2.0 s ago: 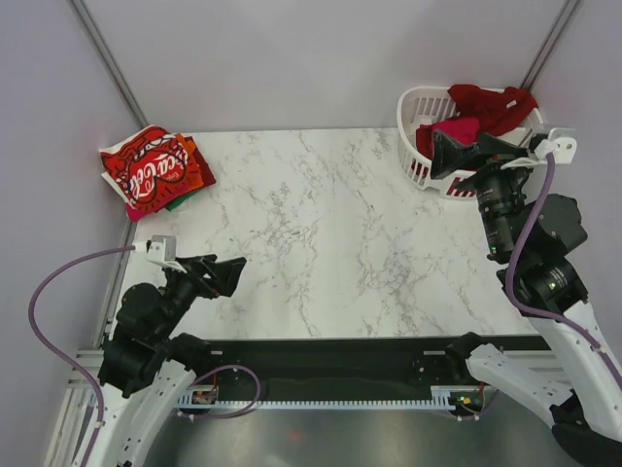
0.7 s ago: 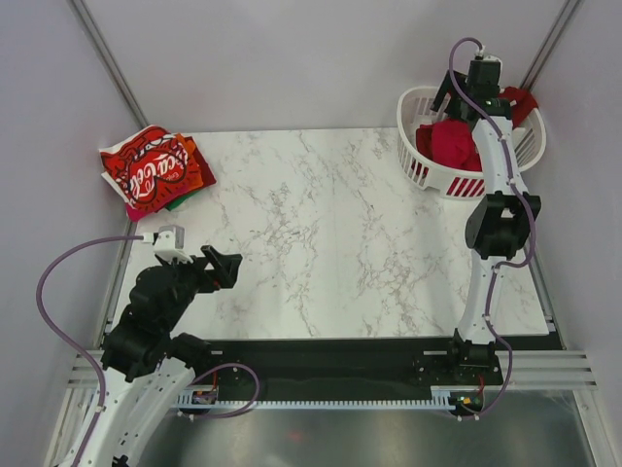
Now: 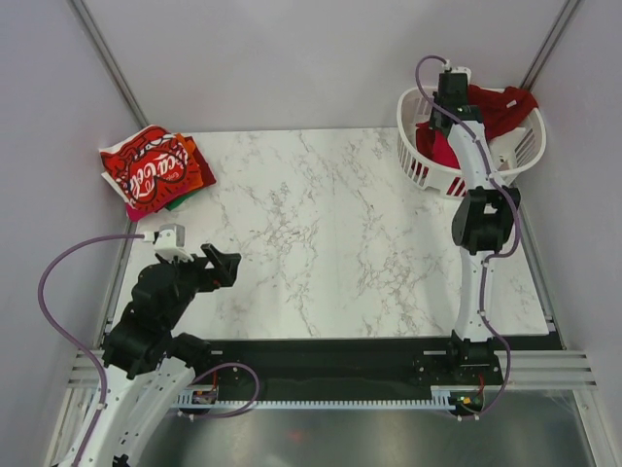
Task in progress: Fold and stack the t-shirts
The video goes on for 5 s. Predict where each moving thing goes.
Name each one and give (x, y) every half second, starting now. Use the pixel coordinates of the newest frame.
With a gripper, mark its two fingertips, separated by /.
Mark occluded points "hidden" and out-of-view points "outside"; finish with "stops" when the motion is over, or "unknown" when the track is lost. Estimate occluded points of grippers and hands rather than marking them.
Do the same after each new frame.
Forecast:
crimson t-shirt: (454, 147) (385, 65) (320, 206) (326, 226) (325, 226) (321, 226) (296, 247) (294, 247) (294, 247) (294, 245) (316, 229)
robot's left gripper: (208, 257)/(238, 253) (206, 257)/(236, 253) (208, 254)/(240, 249) (220, 258)/(249, 246) (239, 258)/(264, 247) (237, 265)/(260, 256) (222, 265)/(247, 255) (227, 278)/(251, 266) (230, 290)/(254, 276) stops
robot's right gripper: (441, 123)/(441, 123) (453, 3)/(492, 10) (404, 228)/(435, 233) (394, 250)/(424, 259) (387, 262)/(413, 269) (375, 265)/(375, 265) (231, 310)/(257, 302) (326, 253)/(357, 251) (330, 256)/(359, 253) (344, 239)/(344, 239) (382, 199)/(382, 199)

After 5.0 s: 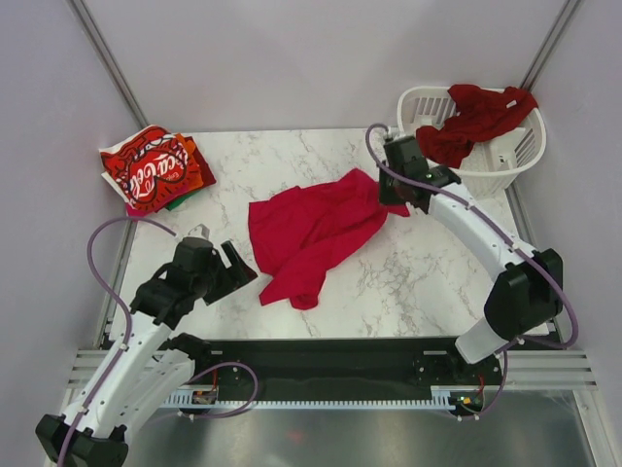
crimson t-shirt: (316, 229) (325, 250) stops
robot's left gripper: (231, 288)/(254, 274) (243, 248)/(265, 236) (274, 210)/(287, 205) (273, 208)/(284, 204) (271, 210)/(283, 205) (272, 213)/(283, 209) (277, 213)/(282, 211) (279, 206)/(279, 206) (280, 199)/(281, 199) (279, 199)/(282, 198) (276, 198)/(286, 195)
robot's right gripper: (382, 200)/(382, 200) (376, 279)/(399, 278) (378, 277)/(410, 278) stops

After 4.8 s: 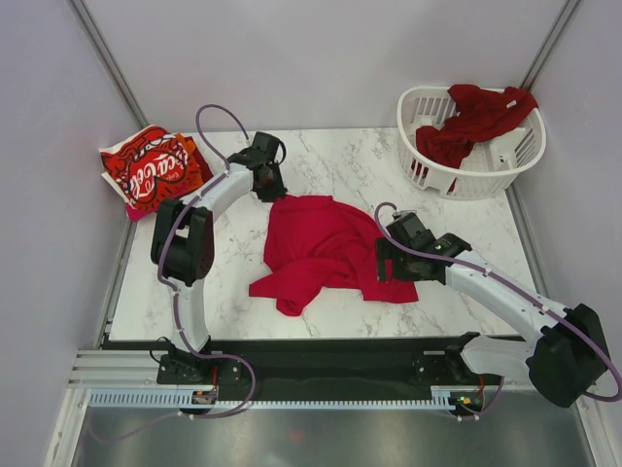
crimson t-shirt: (328, 249) (328, 249) (328, 249) (328, 248) (328, 248) (328, 249) (327, 247) (321, 234) (312, 216) (347, 239) (291, 311)
robot's left gripper: (277, 200)/(284, 198) (281, 201)/(292, 198) (286, 204)/(293, 203) (288, 200)/(288, 200) (283, 190)/(283, 190) (281, 195)/(281, 195) (280, 195)/(280, 195) (280, 194)/(280, 194) (241, 154)/(241, 154) (137, 200)/(137, 200) (78, 208)/(78, 208)
robot's right gripper: (380, 277)/(412, 276) (379, 276)/(412, 275) (379, 277)/(411, 275) (379, 277)/(411, 276) (400, 259)/(430, 267) (401, 287)/(425, 299) (405, 293)/(420, 301) (412, 290)/(412, 290) (413, 203)/(413, 203) (512, 195)/(512, 195) (541, 171)/(541, 171)

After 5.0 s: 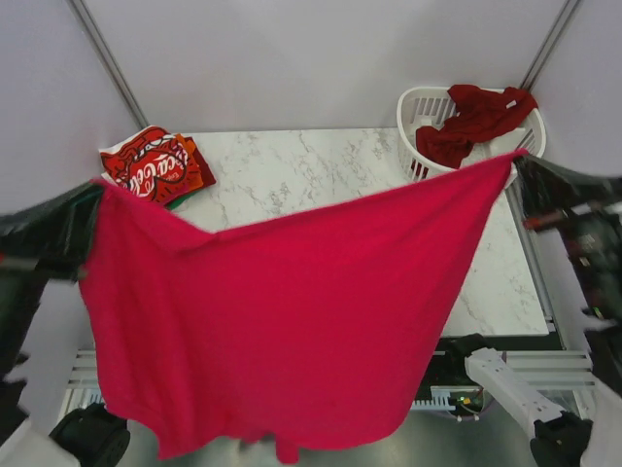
crimson t-shirt: (287, 316) (317, 252) (338, 208) (338, 208) (336, 209) (325, 212) stops
robot's left gripper: (104, 172)/(104, 172) (230, 149)/(248, 142) (235, 122)/(261, 115) (264, 226)/(286, 221) (267, 230)/(288, 224) (229, 225)/(248, 215) (225, 211)/(248, 202) (241, 275)/(263, 267) (247, 296)/(270, 287) (262, 297)/(262, 297) (257, 287)/(257, 287)
robot's right gripper: (519, 148)/(519, 148) (380, 149)/(410, 150) (378, 133)/(413, 136) (373, 214)/(405, 213) (376, 228)/(408, 227) (376, 232)/(408, 231) (372, 231)/(403, 230) (356, 242)/(386, 241) (360, 243)/(390, 243) (368, 245)/(398, 245) (409, 265)/(439, 277)

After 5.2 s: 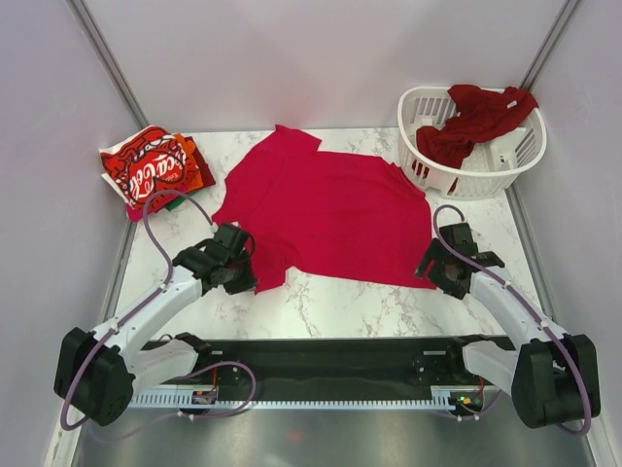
crimson t-shirt: (321, 213) (321, 213) (319, 215) (313, 234) (311, 242) (310, 237) (309, 229) stops
robot's left gripper: (255, 286)/(255, 286) (252, 287)/(252, 287) (240, 278)/(240, 278) (220, 297)/(220, 297) (221, 299)/(221, 299) (237, 259)/(237, 259) (230, 216)/(230, 216) (232, 211)/(232, 211) (210, 211)/(236, 208) (218, 282)/(243, 266) (205, 283)/(227, 265)
robot's right gripper: (418, 275)/(443, 290) (418, 281)/(428, 288) (418, 282)/(418, 282) (421, 283)/(421, 283) (428, 290)/(428, 290) (427, 249)/(427, 249) (417, 239)/(417, 239) (413, 235)/(414, 235) (414, 219)/(444, 230) (408, 266)/(437, 279) (406, 262)/(432, 276)

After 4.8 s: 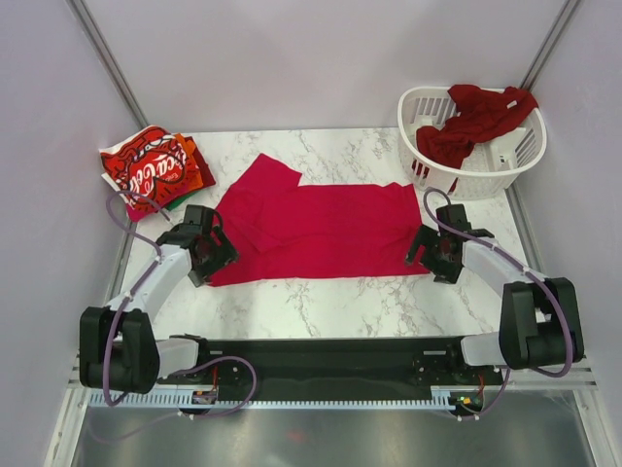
crimson t-shirt: (309, 228) (311, 230) (314, 236) (316, 241) (315, 244) stops
robot's left gripper: (210, 279)/(234, 261) (204, 283)/(220, 269) (215, 270)/(215, 270) (218, 287)/(233, 269) (223, 274)/(235, 261) (266, 272)/(268, 271) (271, 259)/(272, 258) (280, 213)/(294, 206) (257, 259)/(277, 249) (261, 264)/(278, 255) (271, 260)/(271, 260)
robot's right gripper: (406, 264)/(433, 278) (417, 266)/(423, 269) (423, 271)/(423, 271) (426, 268)/(445, 282) (405, 252)/(431, 266) (384, 277)/(384, 277) (373, 273)/(373, 273) (370, 271)/(373, 271) (362, 271)/(378, 274) stops

